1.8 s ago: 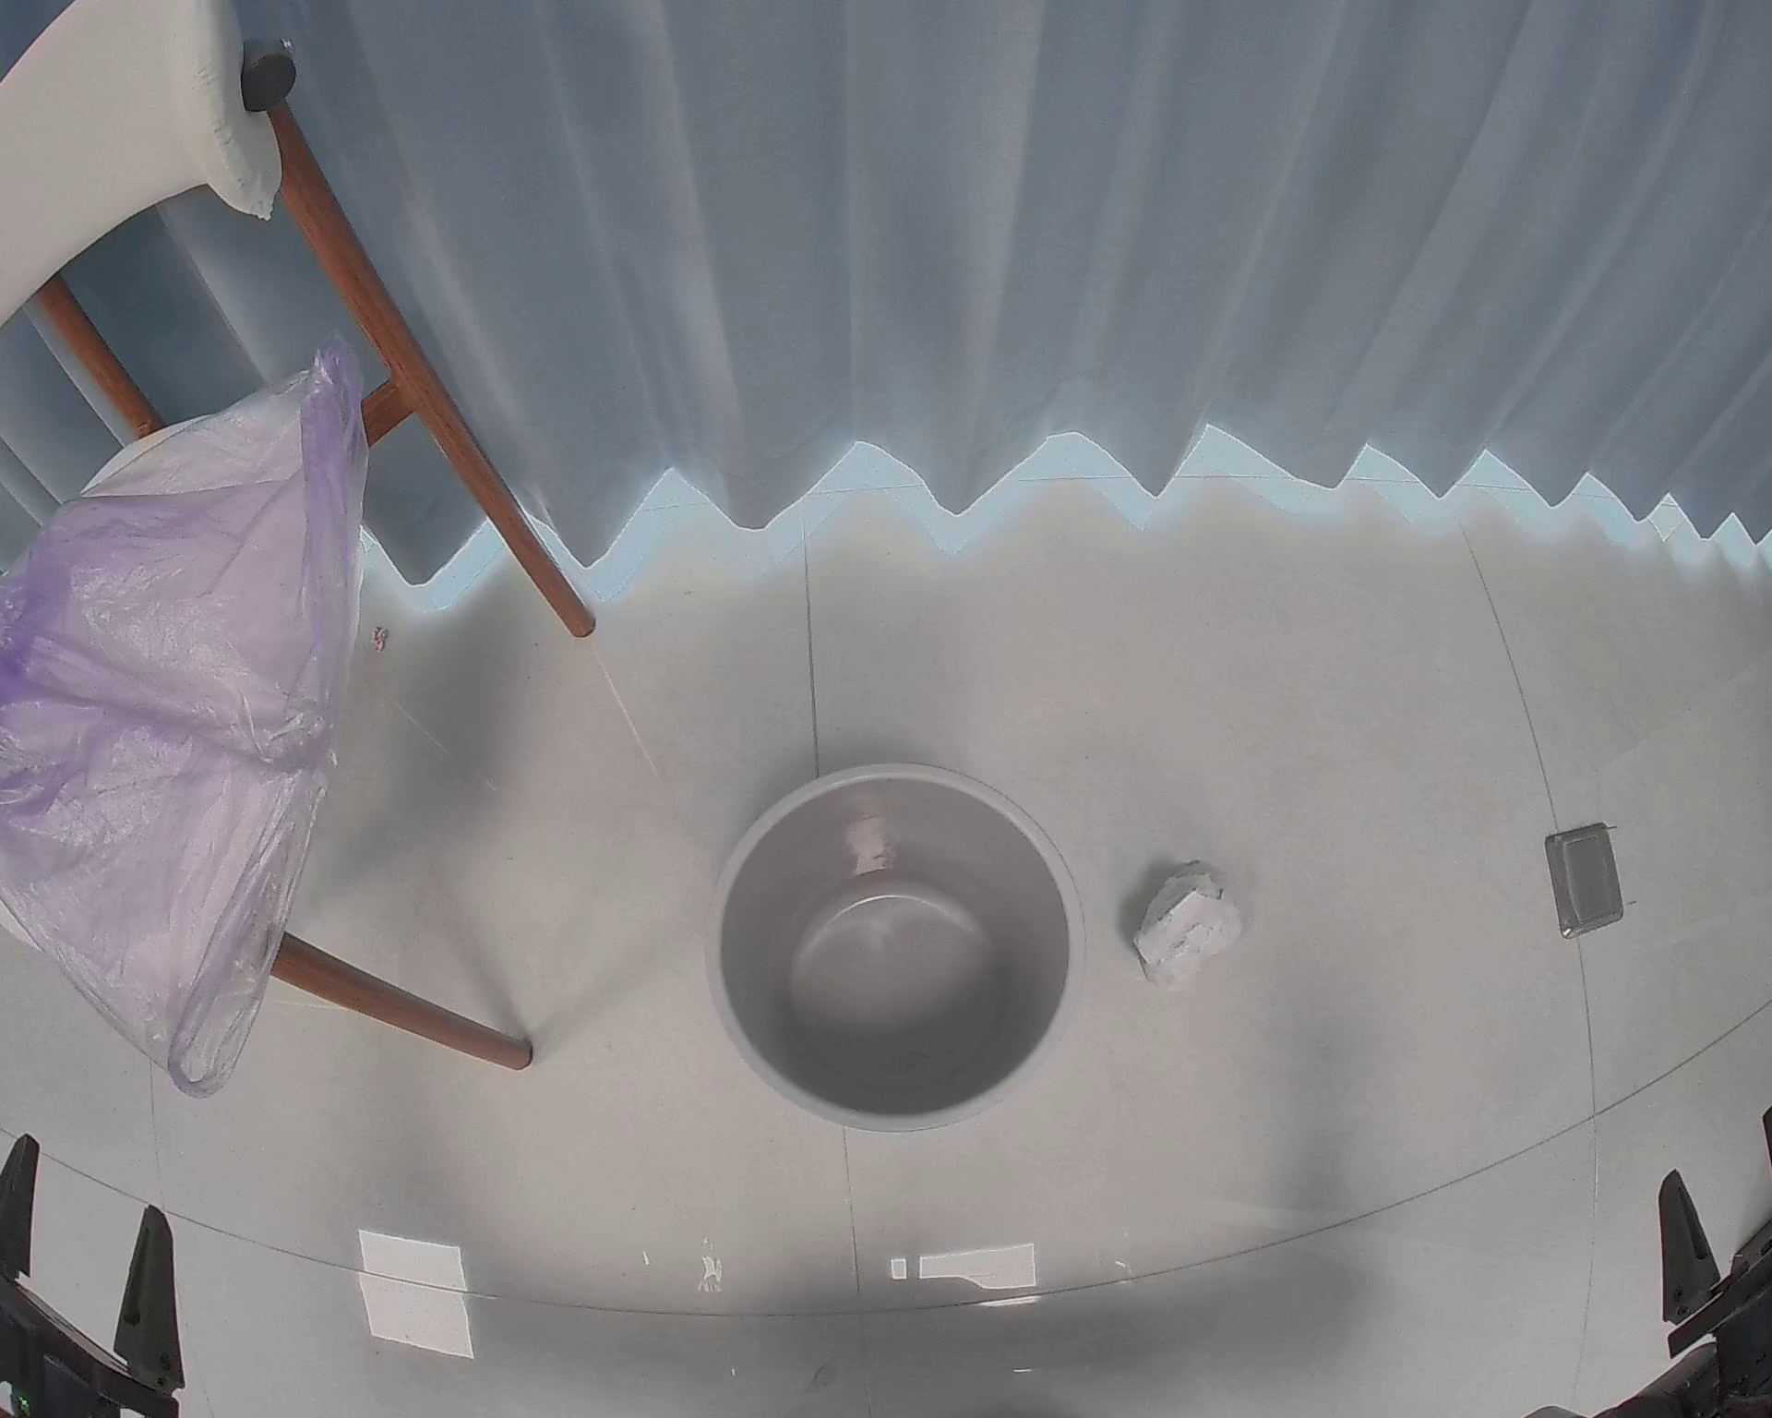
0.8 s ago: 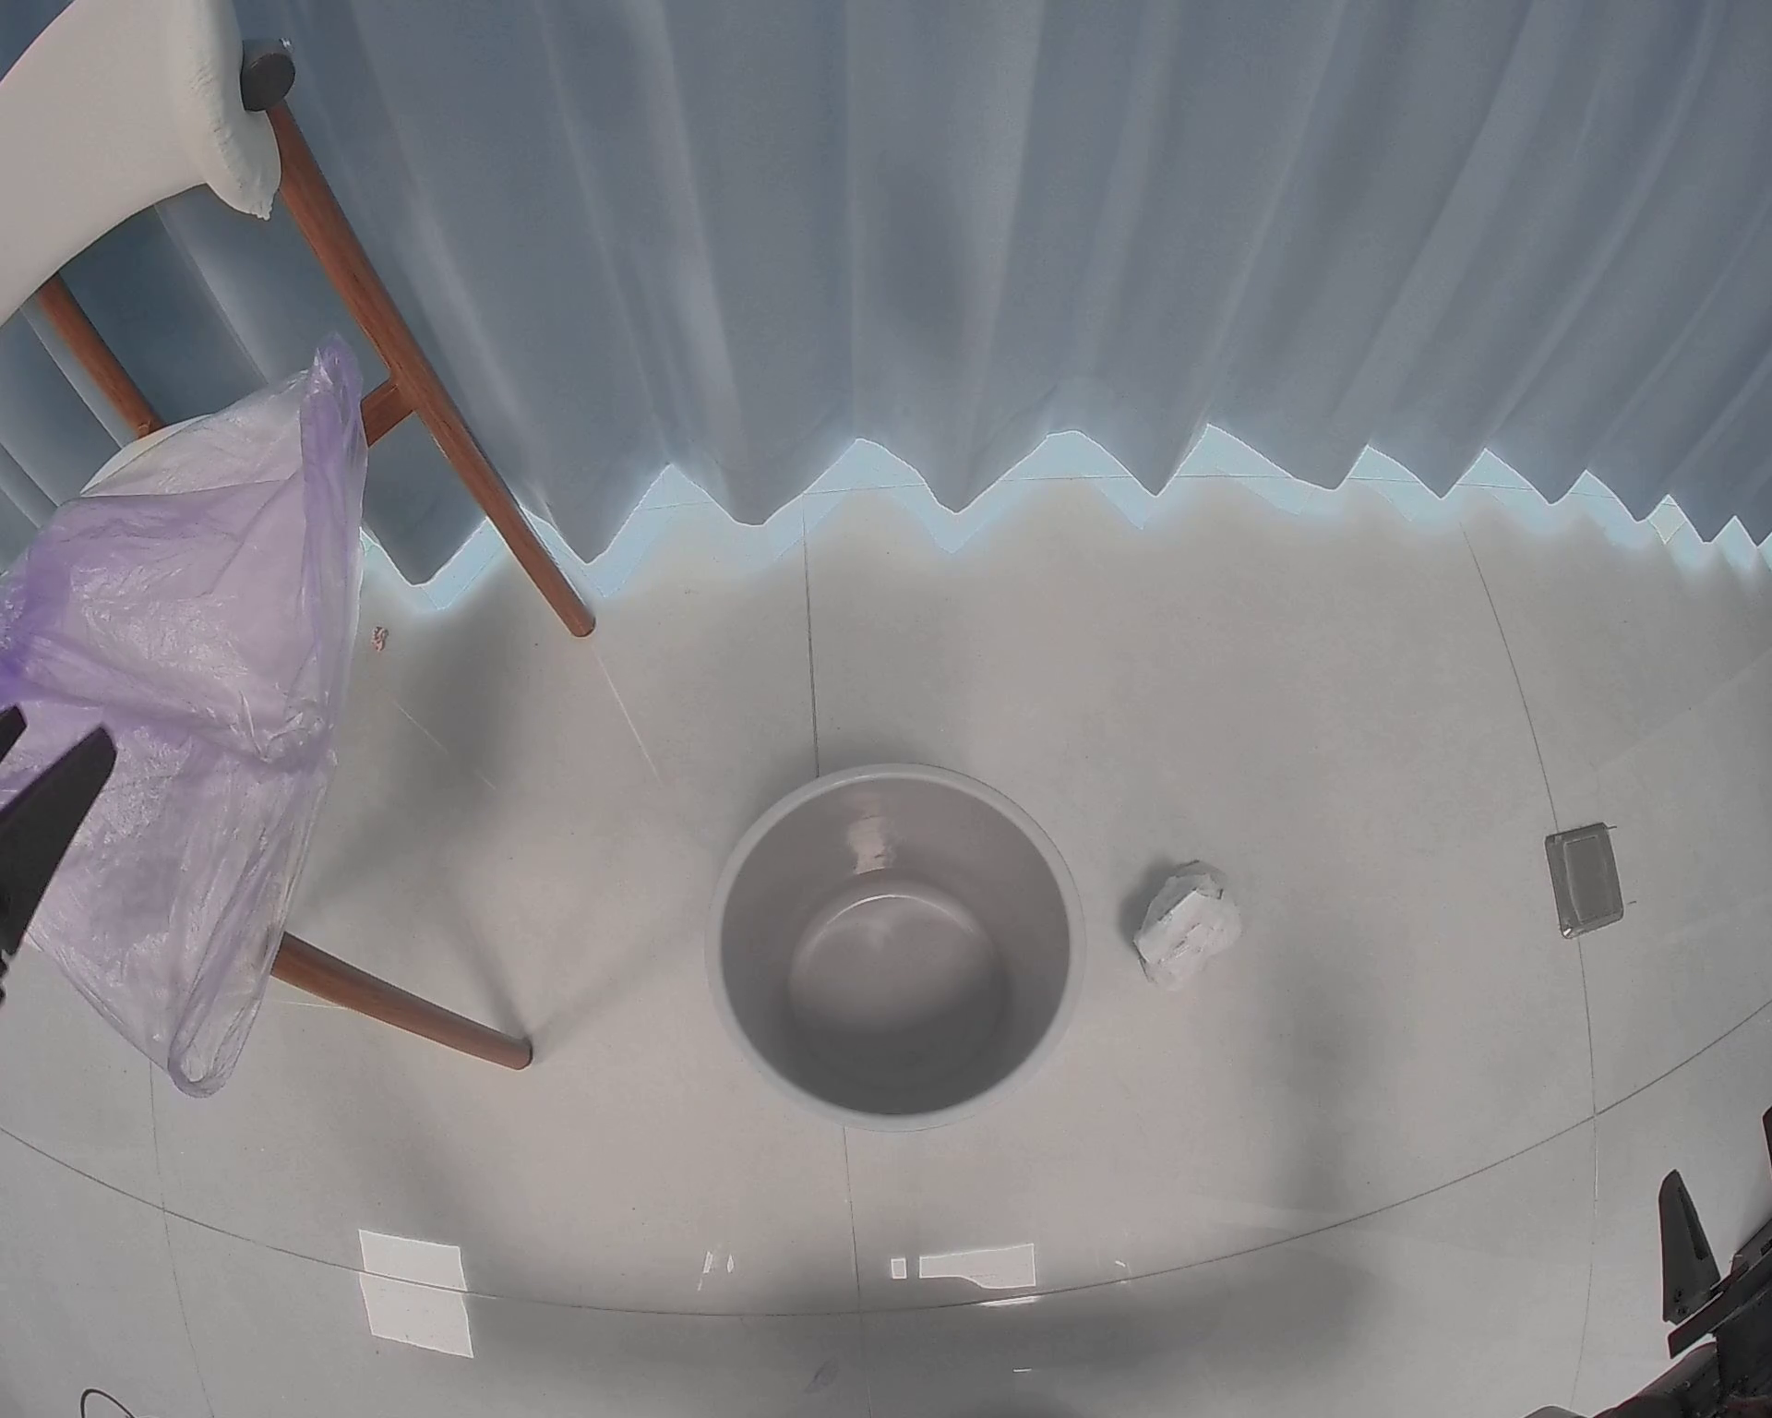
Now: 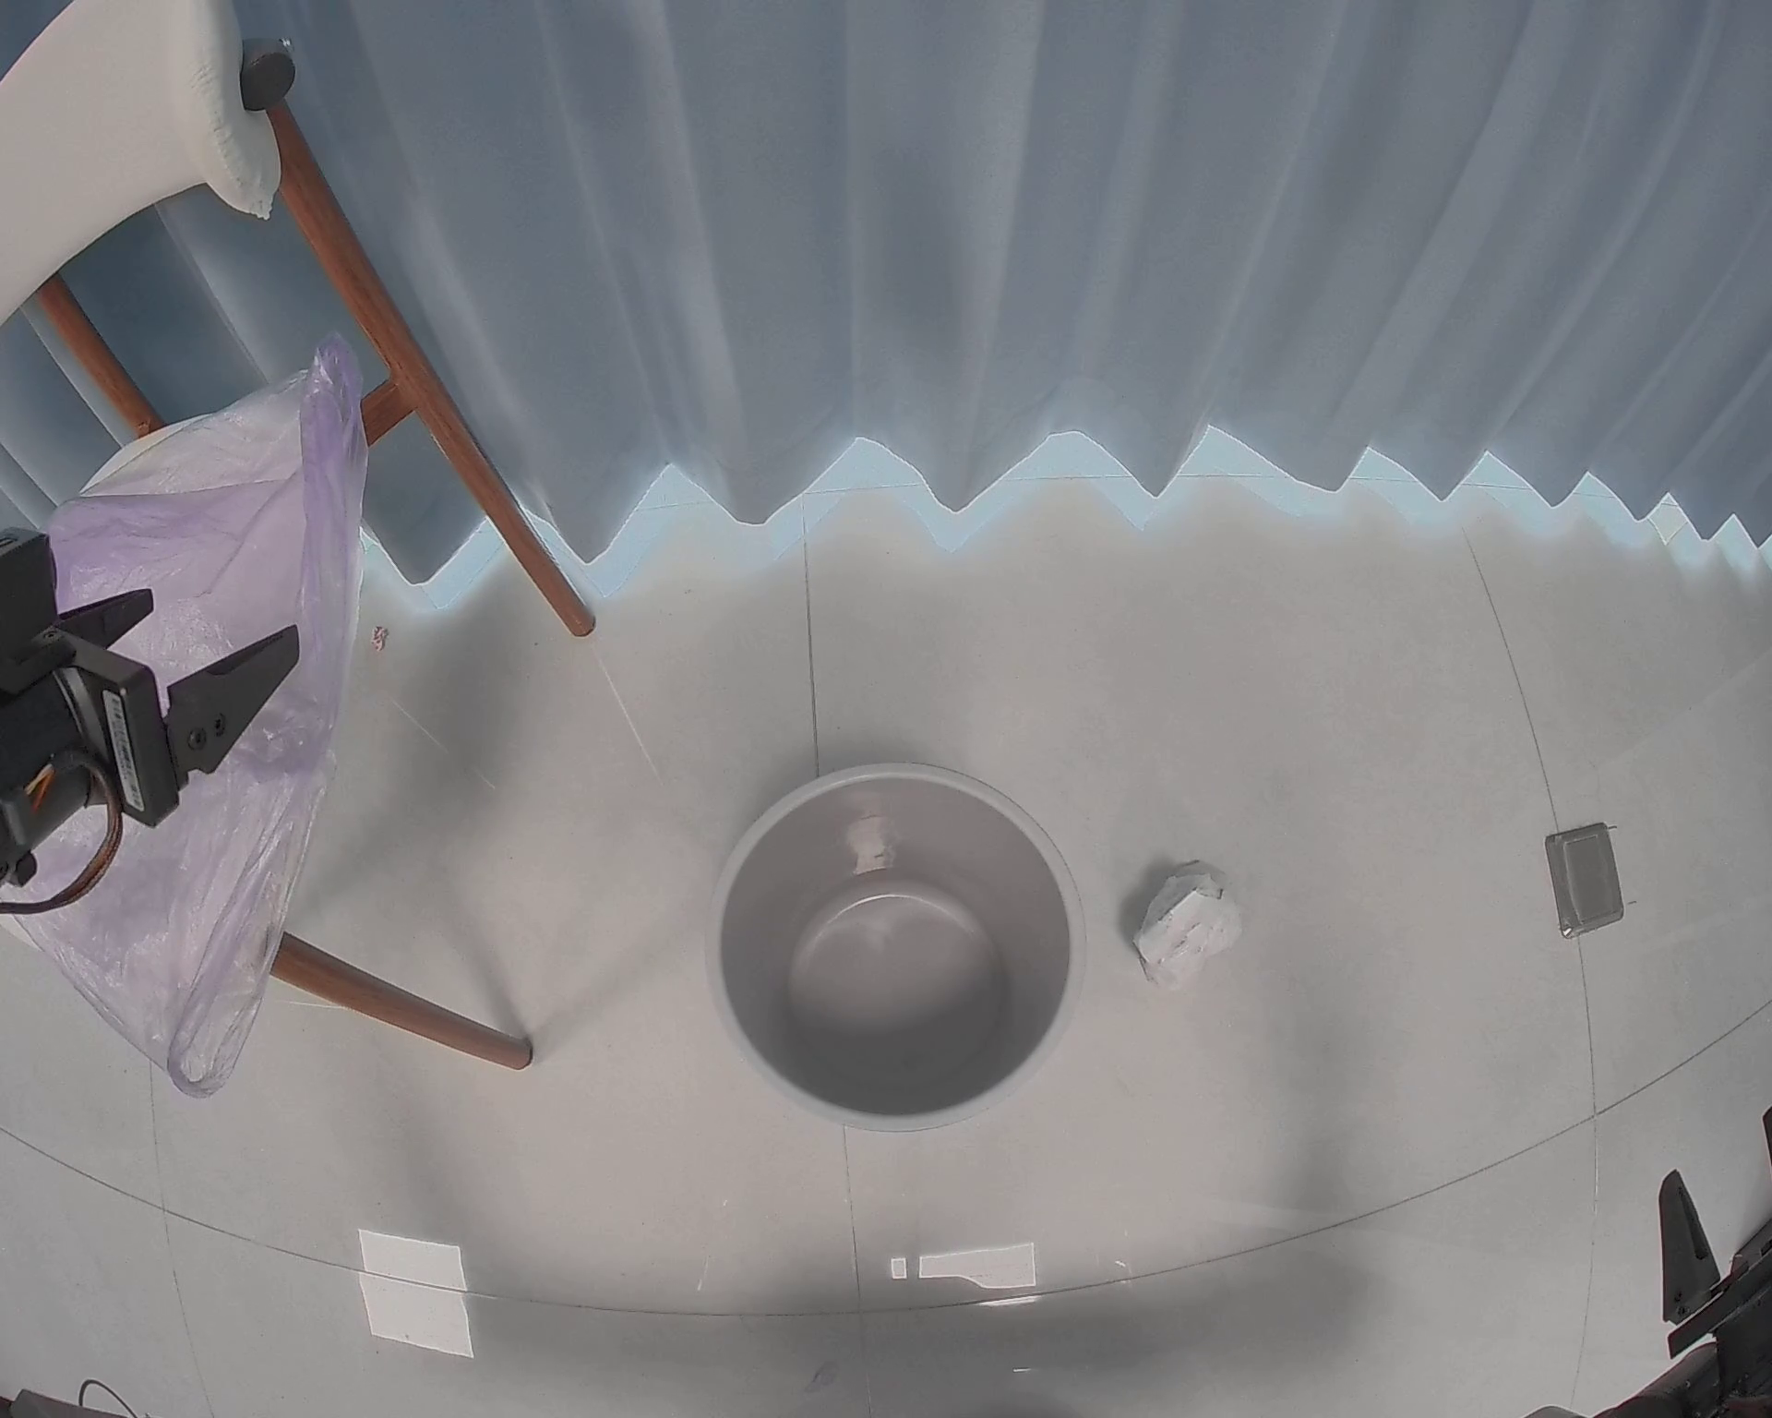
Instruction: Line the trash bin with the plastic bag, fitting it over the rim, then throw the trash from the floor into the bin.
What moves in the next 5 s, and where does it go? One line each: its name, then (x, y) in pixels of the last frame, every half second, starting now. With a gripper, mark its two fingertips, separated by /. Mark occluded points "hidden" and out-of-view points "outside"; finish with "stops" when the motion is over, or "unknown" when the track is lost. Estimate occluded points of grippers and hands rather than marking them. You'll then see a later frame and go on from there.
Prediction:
purple plastic bag: (177, 715) (177, 715) (177, 715) (177, 715) (180, 710) (187, 707) (228, 722) (324, 738) (432, 754) (543, 764) (617, 792)
robot's left gripper: (152, 601)/(291, 641) (215, 589)/(373, 640) (253, 607)/(402, 687) (251, 639)/(393, 721) (281, 671)/(343, 707) (307, 664)/(314, 667) (381, 692)/(388, 694) (362, 701)/(369, 702) (526, 776)/(533, 780) (764, 691)/(773, 695) (885, 720)/(896, 724)

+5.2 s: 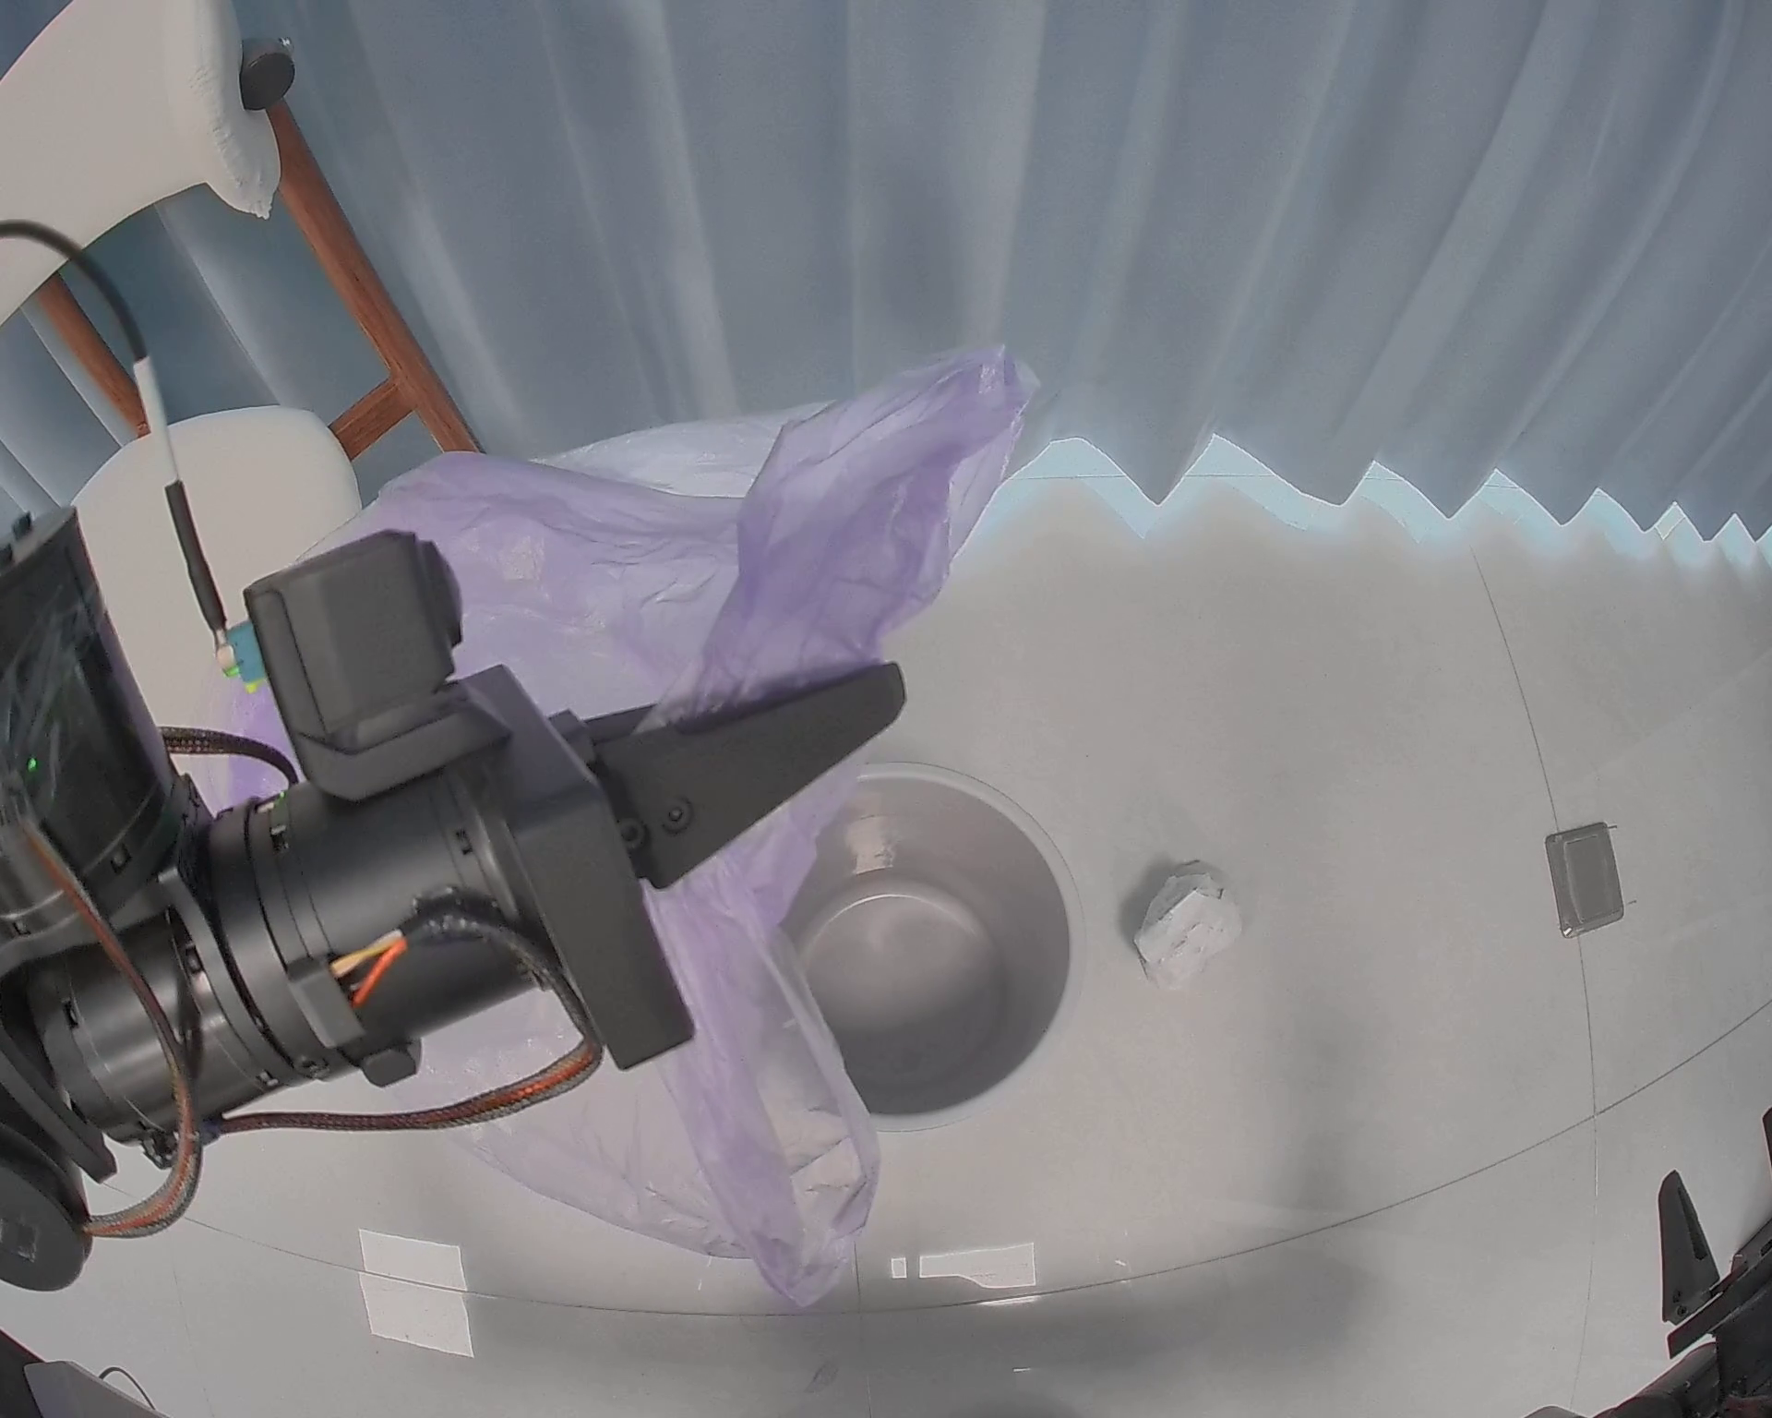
purple plastic bag: (634, 814) (748, 839) (944, 851) (1022, 845) (947, 853) (894, 845) (849, 865) (803, 886) (820, 894) (836, 901) (853, 908)
robot's left gripper: (884, 691)/(894, 695) (1028, 818)/(1039, 825) (1112, 732)/(1124, 739) (1090, 711)/(1101, 716) (989, 711)/(999, 716) (904, 770)/(913, 774) (780, 751)/(788, 754) (774, 909)/(782, 915) (783, 838)/(790, 843) (848, 772)/(856, 775) (864, 799)/(871, 802)

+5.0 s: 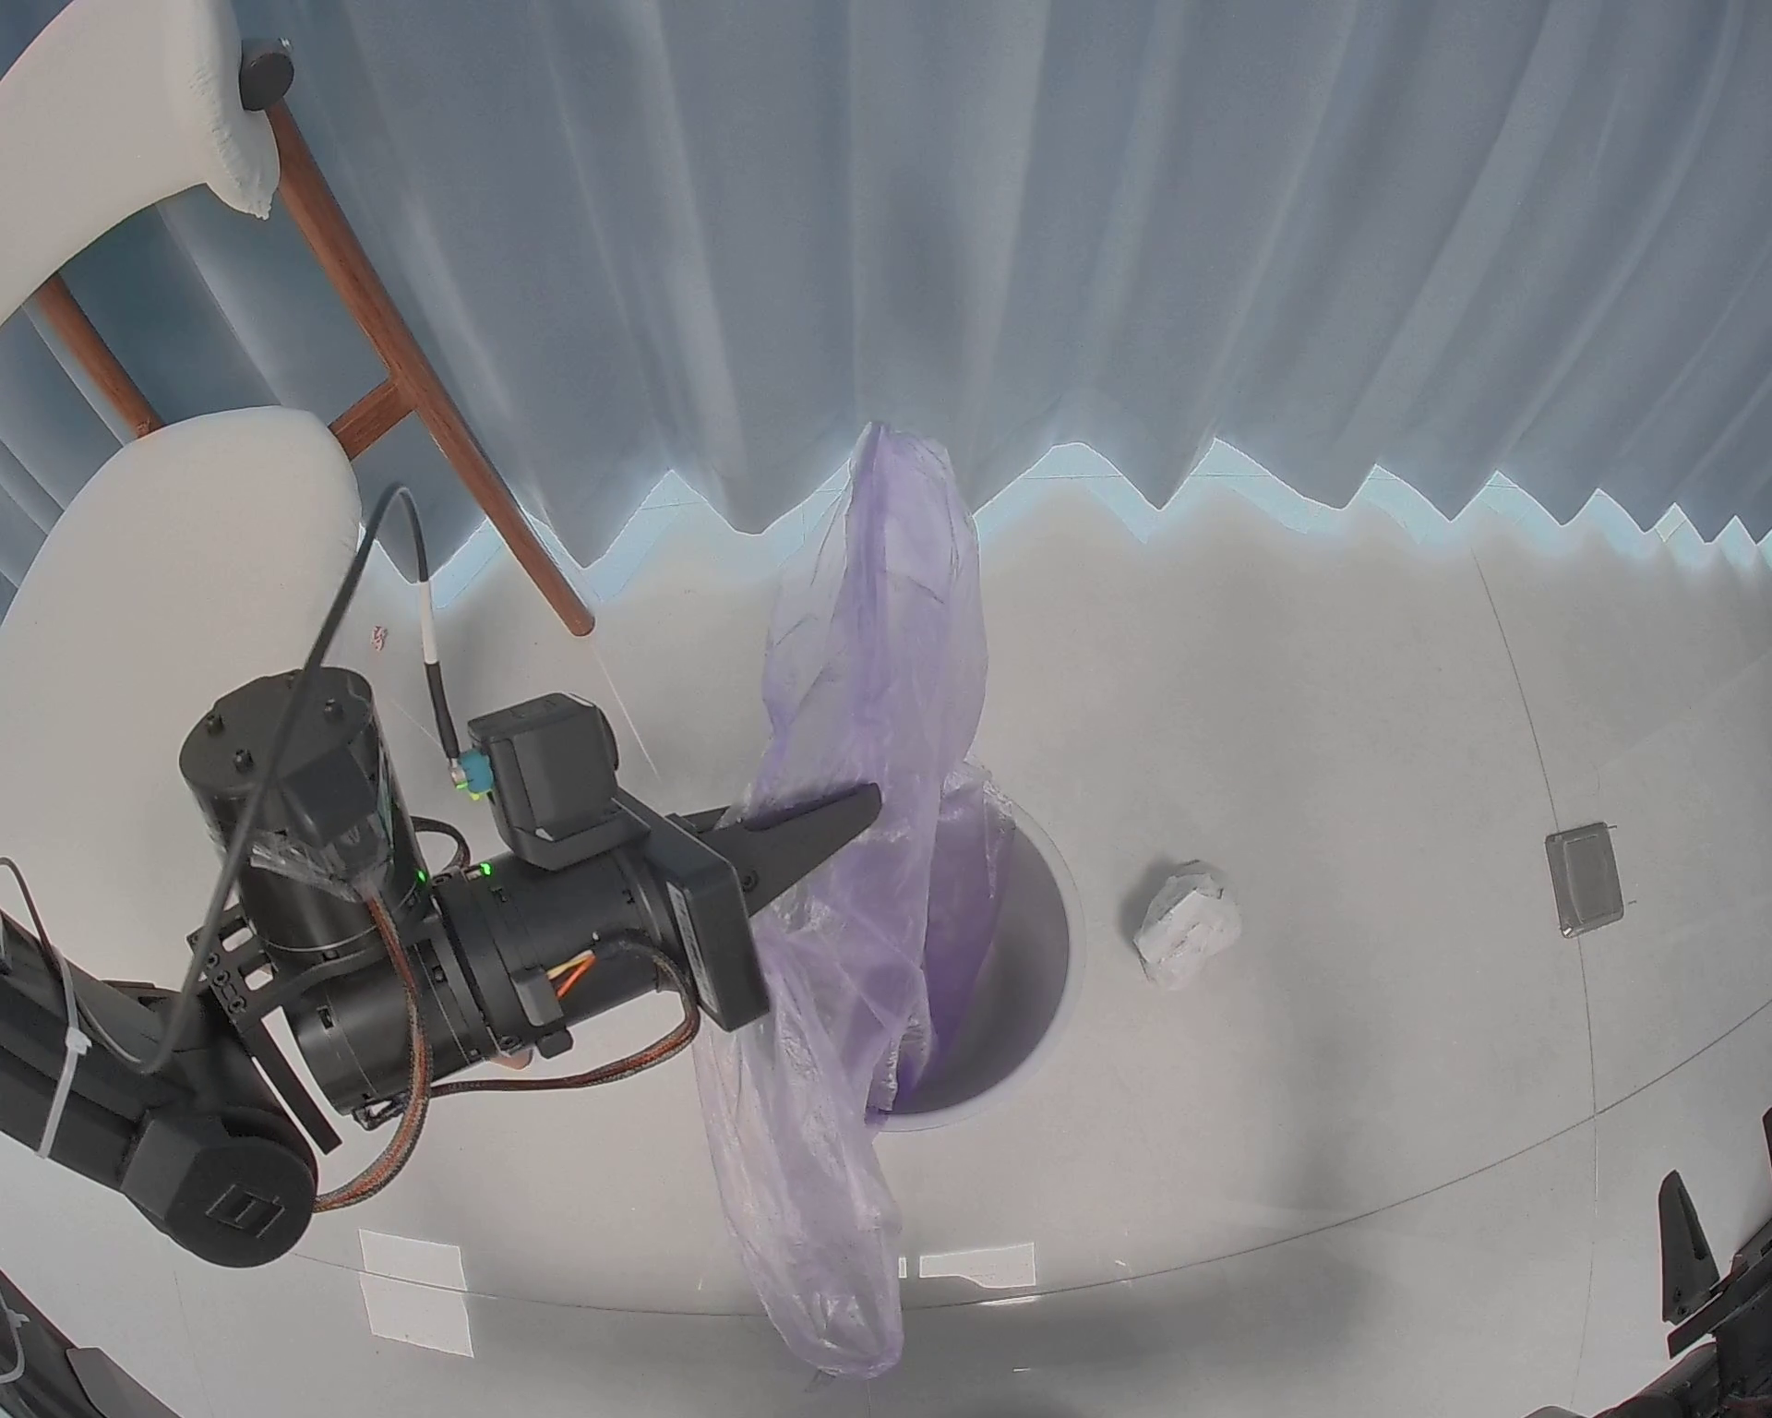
purple plastic bag: (853, 908) (862, 924) (871, 937) (878, 939) (886, 942) (899, 940) (912, 937) (932, 934) (963, 928) (961, 929) (919, 993)
robot's left gripper: (864, 799)/(871, 802) (852, 852)/(859, 855) (885, 898)/(892, 902) (899, 885)/(907, 890) (911, 892)/(919, 897) (916, 894)/(923, 898) (940, 915)/(948, 920) (963, 933)/(971, 938) (1001, 963)/(1009, 969) (994, 956)/(1002, 962) (976, 923)/(984, 928)
robot's right gripper: (1672, 1182)/(1767, 1123) (1672, 1182)/(1766, 1124) (1734, 1125)/outside (1708, 993)/(1718, 1008) (1512, 934)/(1553, 964) (1334, 871)/(1402, 900) (1217, 800)/(1295, 837) (1147, 742)/(1206, 774) (1081, 715)/(1086, 717) (1002, 769)/(1006, 770) (919, 932)/(923, 932)

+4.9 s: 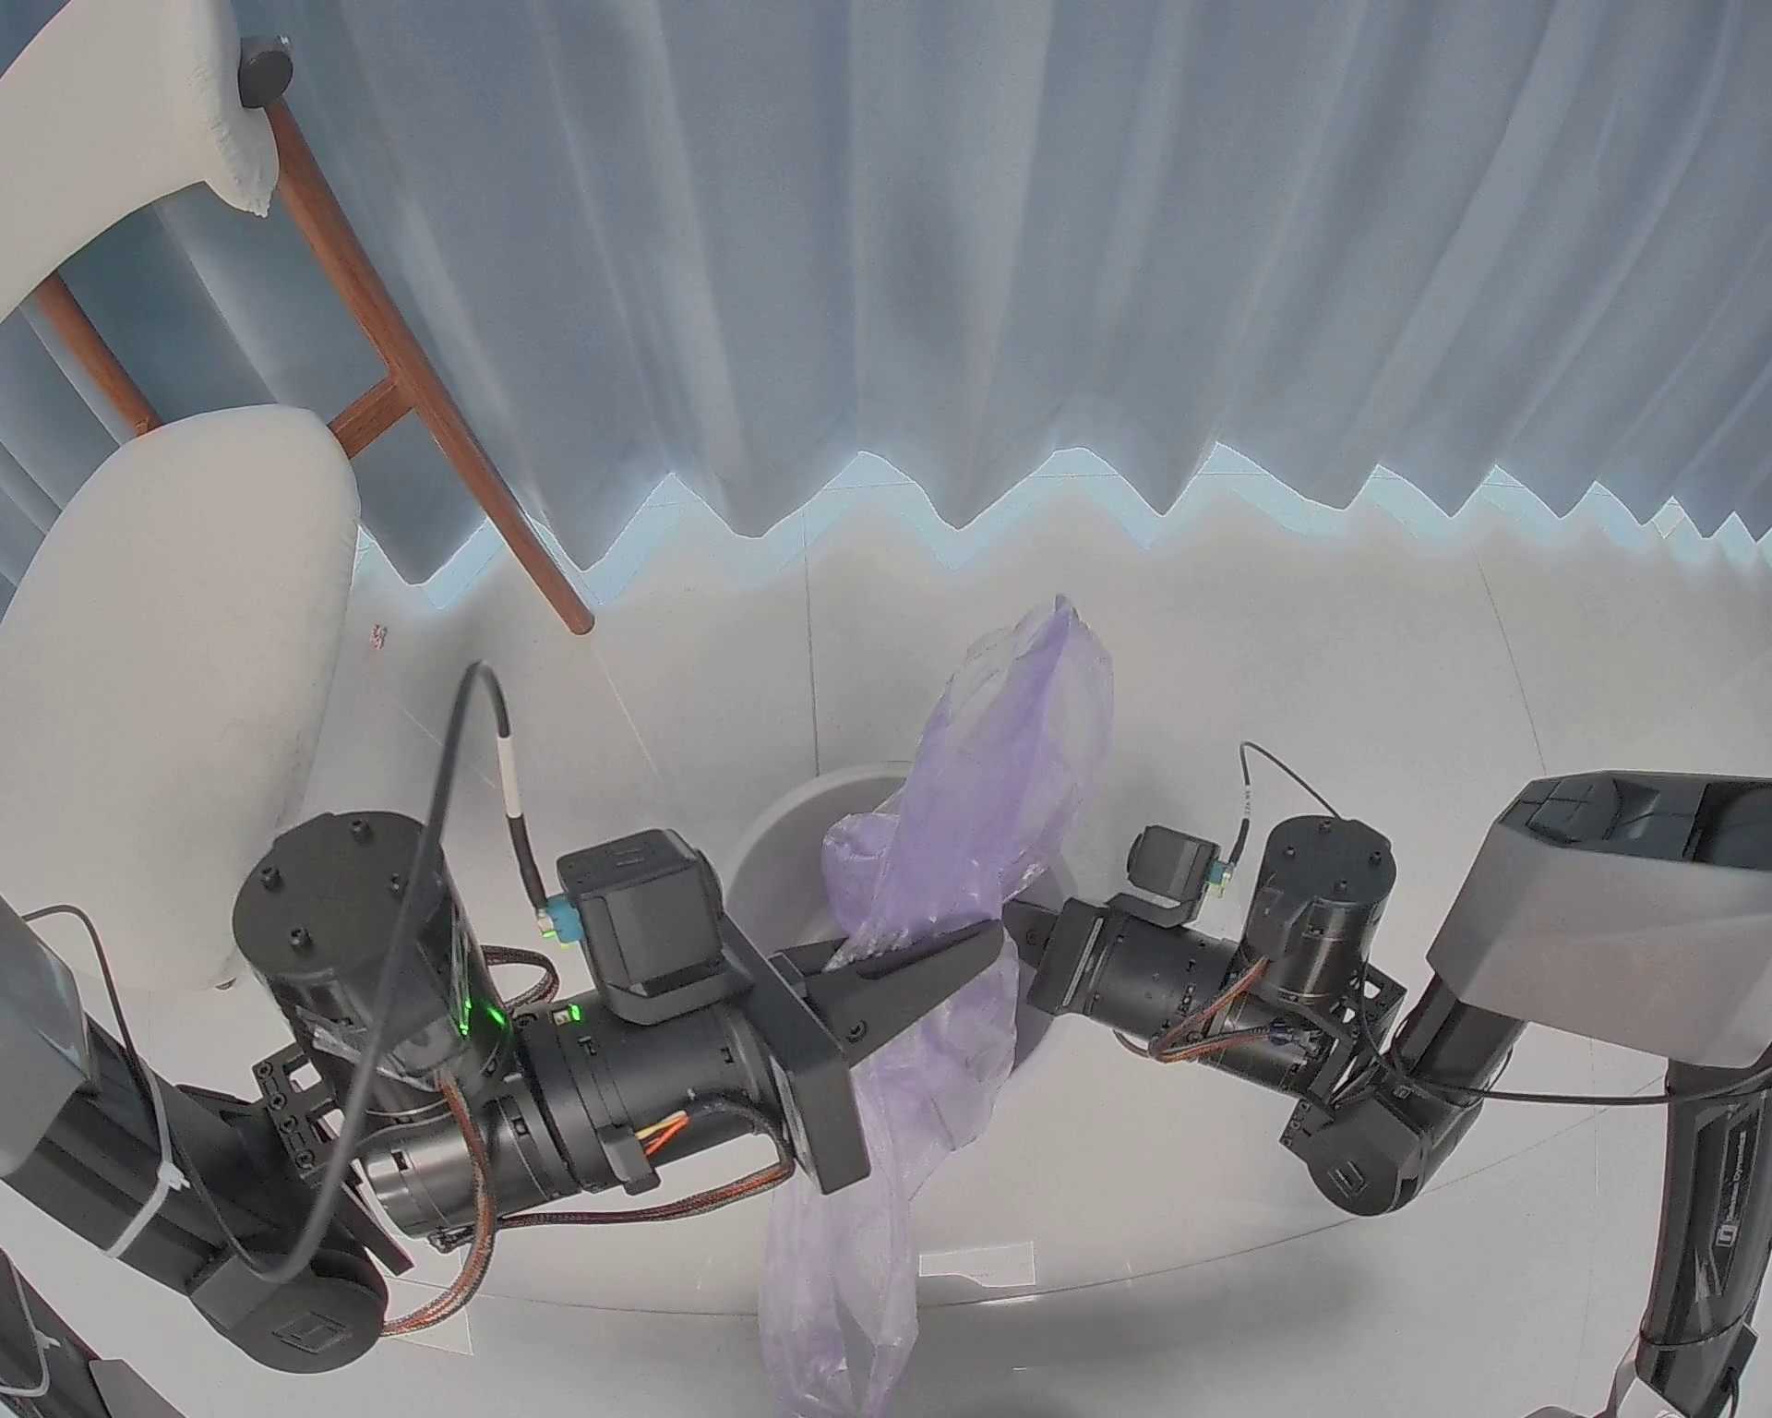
purple plastic bag: (927, 978) (883, 1052) (893, 1037) (898, 1022) (898, 1008) (899, 994) (900, 947) (909, 947) (922, 964) (925, 975) (947, 972)
robot's left gripper: (986, 932)/(994, 937) (939, 883)/(947, 887) (930, 879)/(937, 884) (906, 854)/(913, 857) (903, 837)/(910, 840) (901, 836)/(908, 840) (904, 841)/(911, 844) (915, 873)/(922, 877) (919, 923)/(926, 927) (907, 1013)/(913, 1019) (938, 1052)/(944, 1060)
robot's right gripper: (942, 901)/(947, 901) (880, 1009)/(885, 1009) (1035, 918)/(1040, 919) (1154, 986)/(1159, 986) (1099, 1206)/(1105, 1204) (908, 1282)/(914, 1279) (877, 1118)/(884, 1117) (884, 1078)/(891, 1077) (967, 1301)/(973, 1298) (1100, 1182)/(1106, 1179) (1094, 876)/(1175, 903)

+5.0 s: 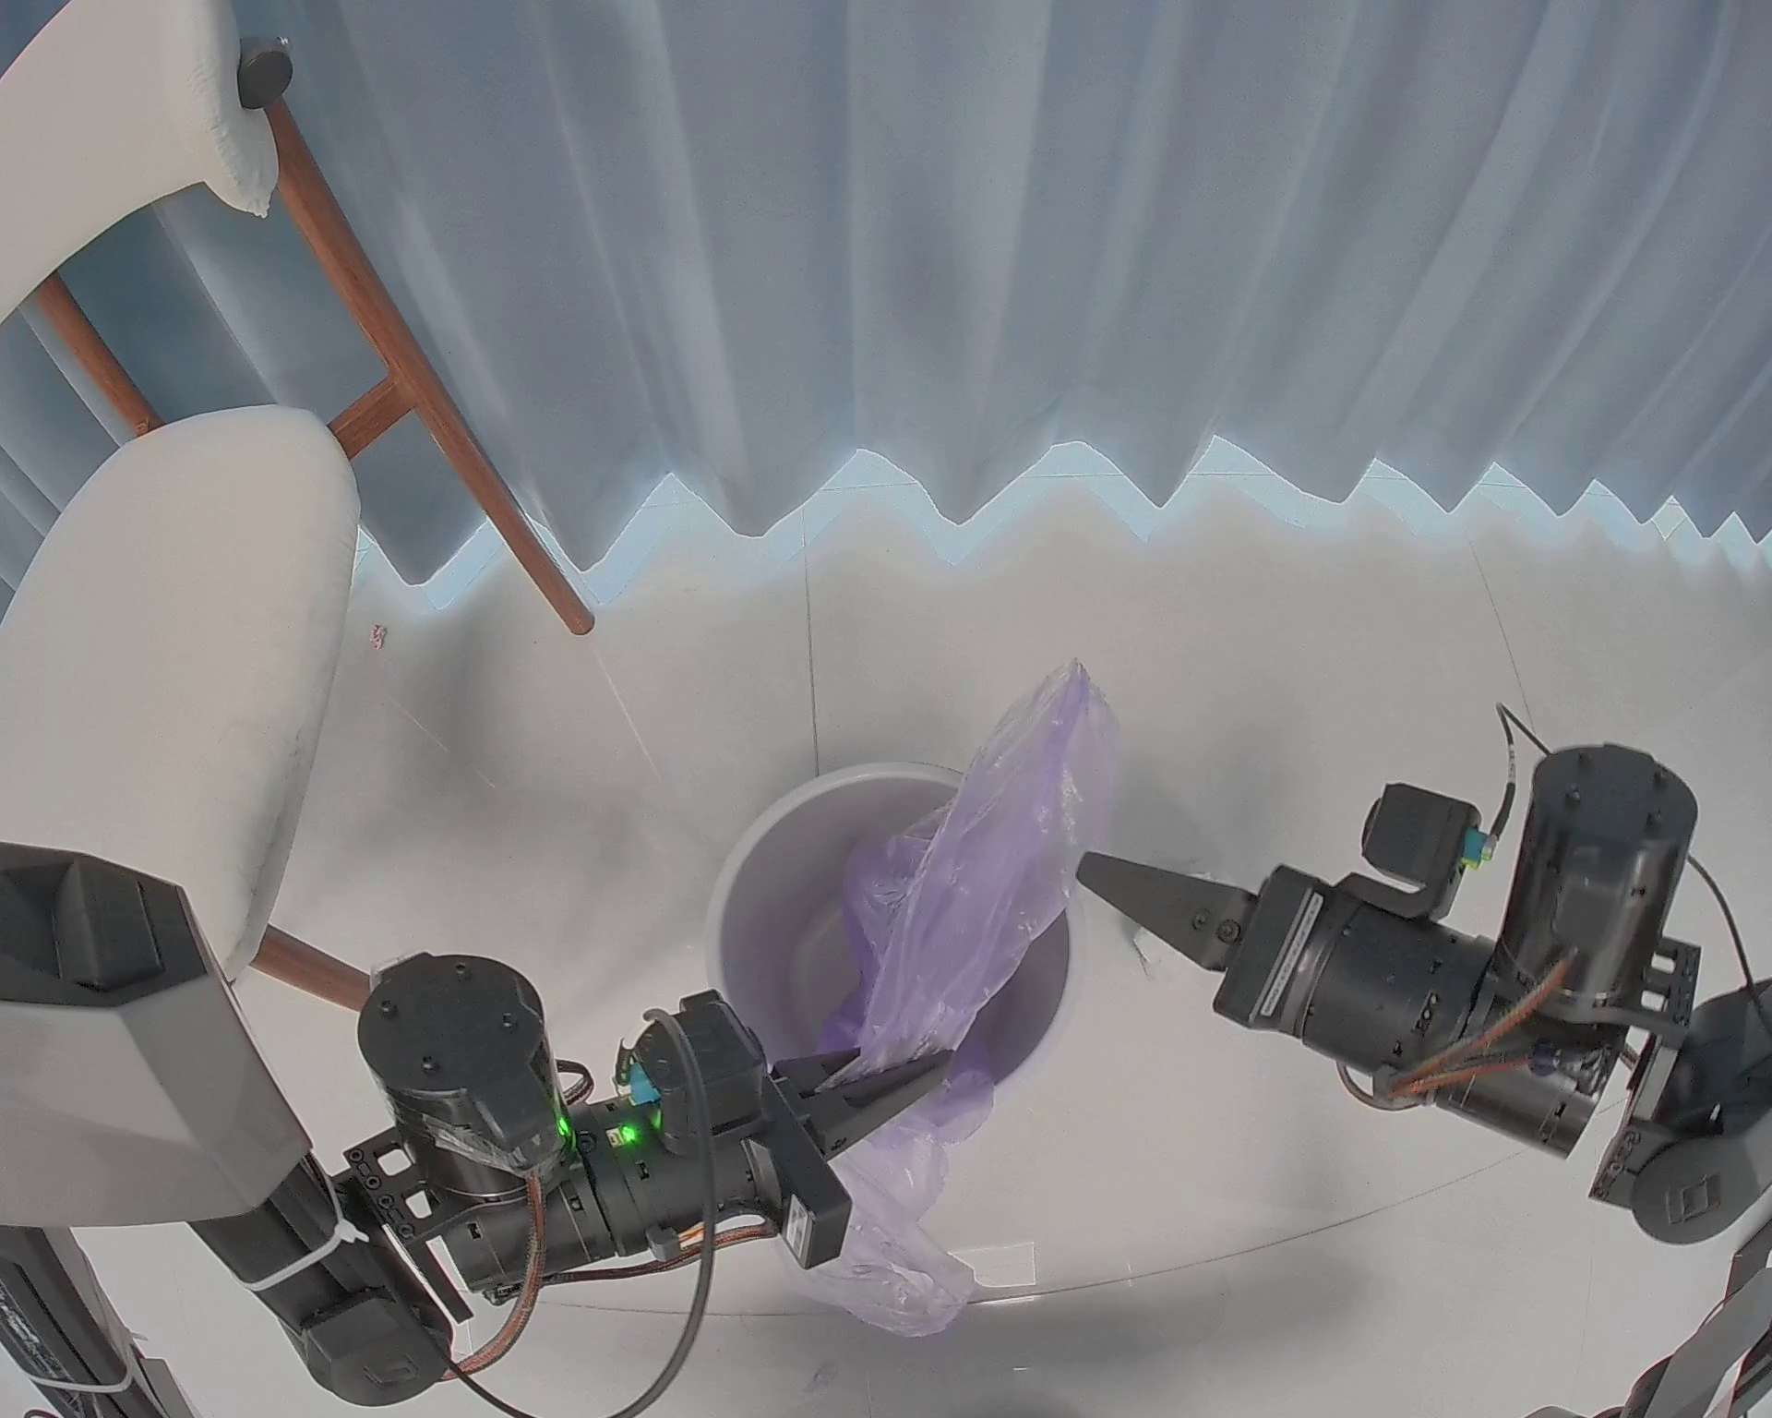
purple plastic bag: (947, 972) (951, 976) (956, 984) (961, 1000) (961, 1015) (967, 1011) (983, 972) (1003, 966) (1026, 969) stops
robot's left gripper: (938, 1052)/(944, 1060) (947, 1061)/(954, 1069) (947, 1061)/(954, 1069) (945, 1053)/(951, 1062) (945, 1049)/(952, 1057) (940, 1027)/(947, 1035) (937, 1027)/(971, 1064) (889, 941)/(1036, 1054) (789, 772)/(952, 849) (774, 977)/(925, 1089) (797, 1119)/(929, 1236)
robot's right gripper: (1094, 876)/(1175, 903) (1066, 730)/(1196, 803) (1045, 771)/(1175, 835) (1083, 839)/(1214, 894) (1046, 901)/(1165, 949) (1083, 935)/(1091, 939) (1093, 796)/(1099, 801) (1155, 782)/(1160, 787) (1188, 760)/(1192, 766) (1165, 791)/(1169, 796) (1147, 814)/(1151, 820)

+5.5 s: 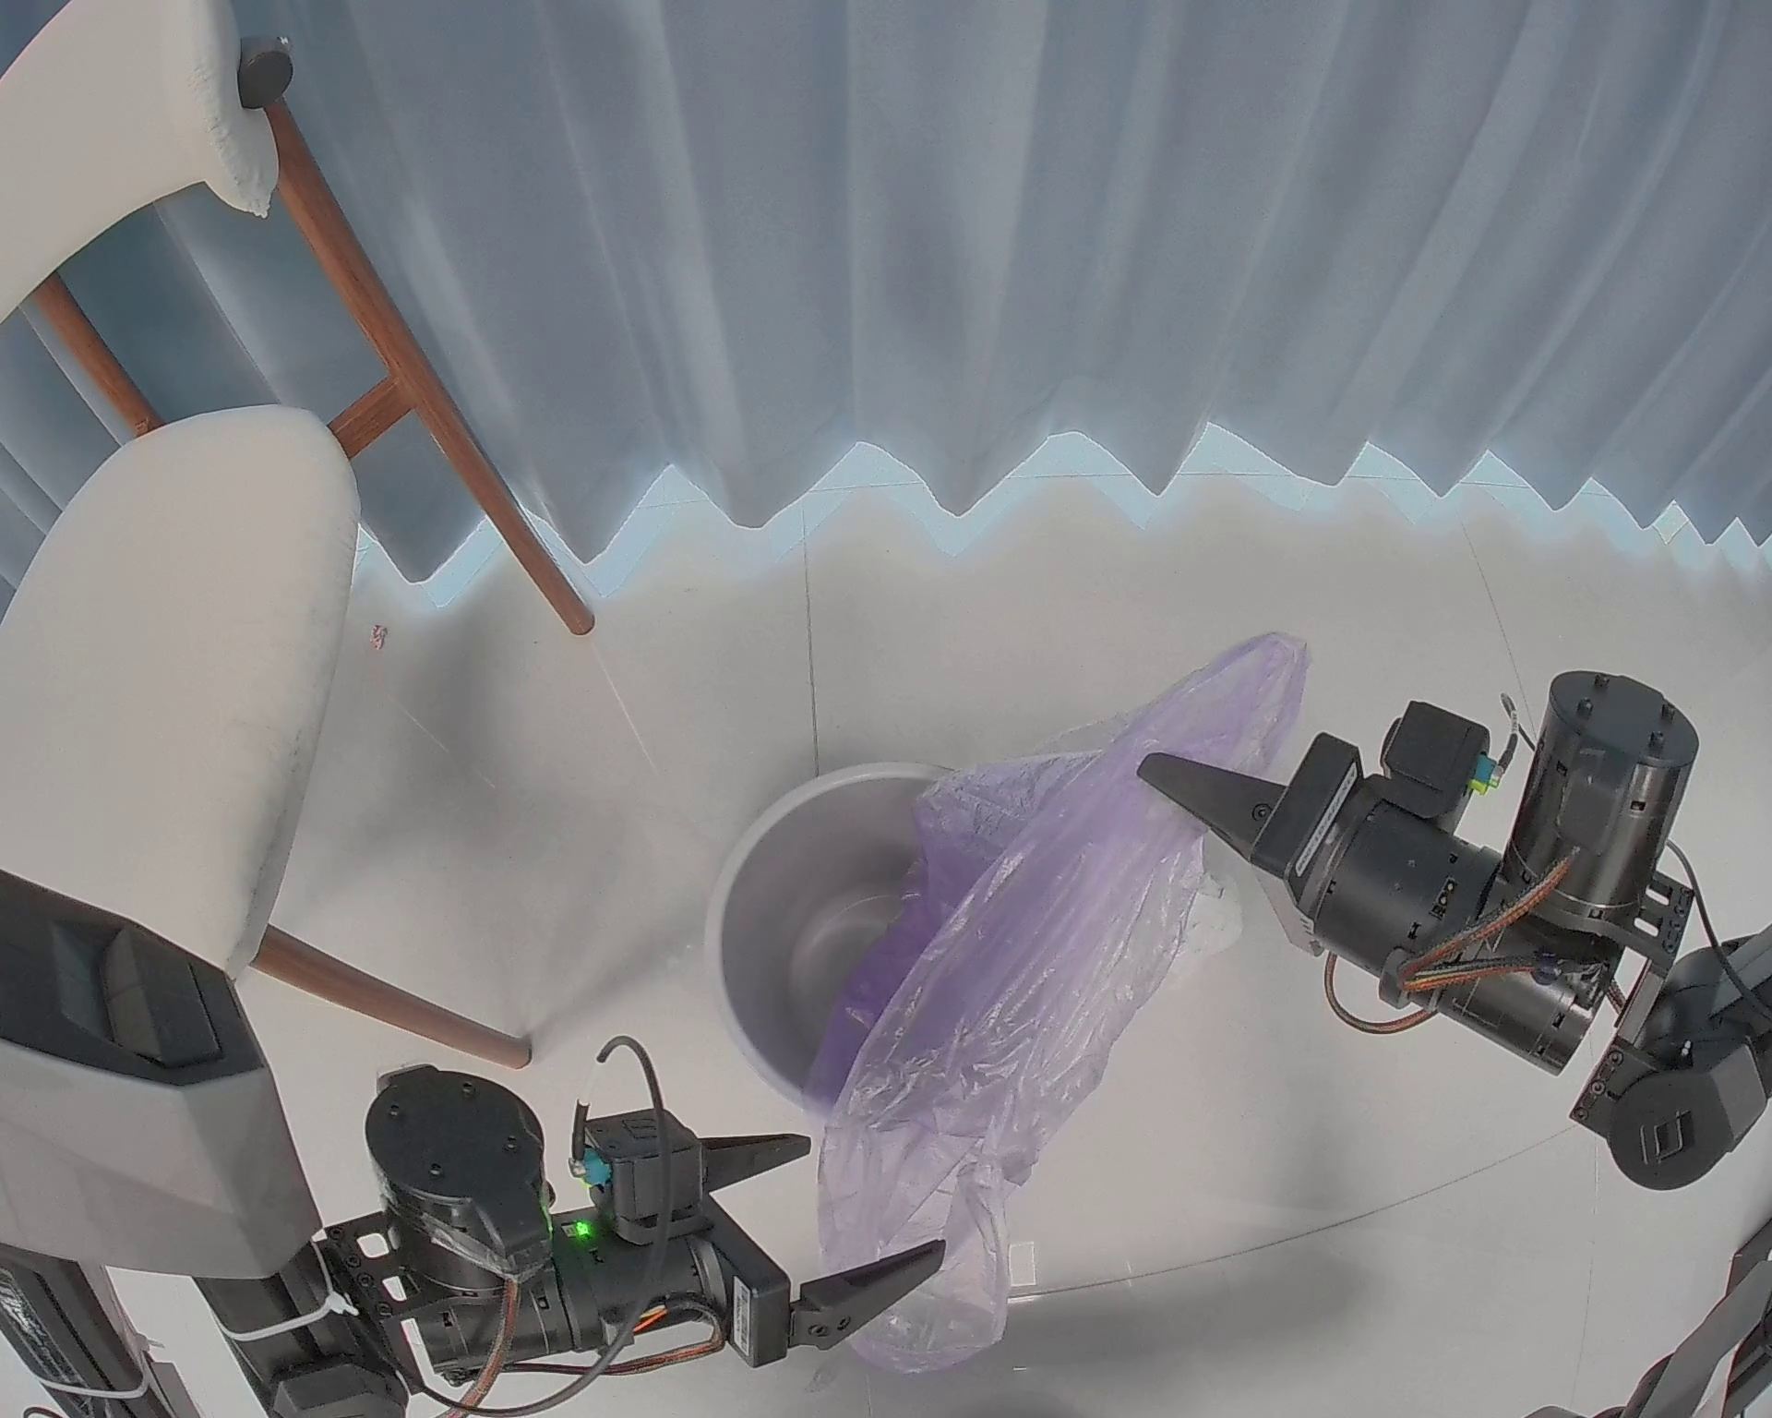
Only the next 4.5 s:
purple plastic bag: (1024, 969) (1013, 965) (1002, 961) (988, 932) (975, 903) (947, 907) (919, 912) (904, 922) (896, 935) (889, 948)
robot's left gripper: (807, 1148)/(934, 1252) (876, 1143)/(891, 1153) (850, 1023)/(857, 1027) (754, 865)/(760, 866) (727, 823)/(734, 823) (762, 789)/(769, 790) (809, 729)/(815, 729) (745, 680)/(751, 680) (761, 689)/(767, 689) (767, 699)/(773, 700)
robot's right gripper: (1154, 777)/(1158, 783) (1148, 787)/(1152, 792) (1156, 785)/(1160, 790) (1186, 744)/(1189, 750) (1245, 730)/(1247, 737) (1225, 740)/(1226, 746) (1070, 807)/(1073, 812) (1003, 873)/(1077, 941) (940, 944)/(1034, 987) (932, 1052)/(1033, 1064)

